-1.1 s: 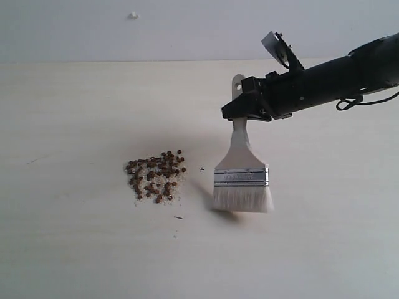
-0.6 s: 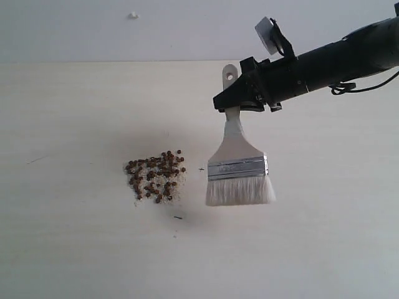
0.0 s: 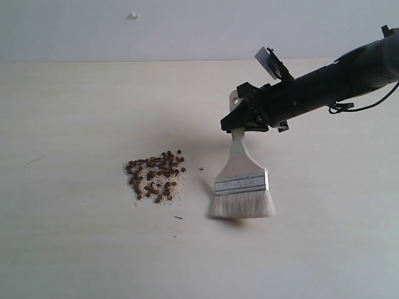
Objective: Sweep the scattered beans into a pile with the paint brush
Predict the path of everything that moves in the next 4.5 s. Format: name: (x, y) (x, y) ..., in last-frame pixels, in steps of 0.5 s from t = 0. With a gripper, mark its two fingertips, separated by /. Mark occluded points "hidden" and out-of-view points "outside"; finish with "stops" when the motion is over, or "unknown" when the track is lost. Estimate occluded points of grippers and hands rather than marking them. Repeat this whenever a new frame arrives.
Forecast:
wooden paint brush: (241, 176) (243, 181) (238, 183) stops
robot's right gripper: (222, 126)/(225, 128) (217, 121)/(232, 130) (226, 72)/(243, 82) (280, 60)/(280, 60) (321, 97)/(321, 97) (394, 66)/(394, 66) outside outside stops

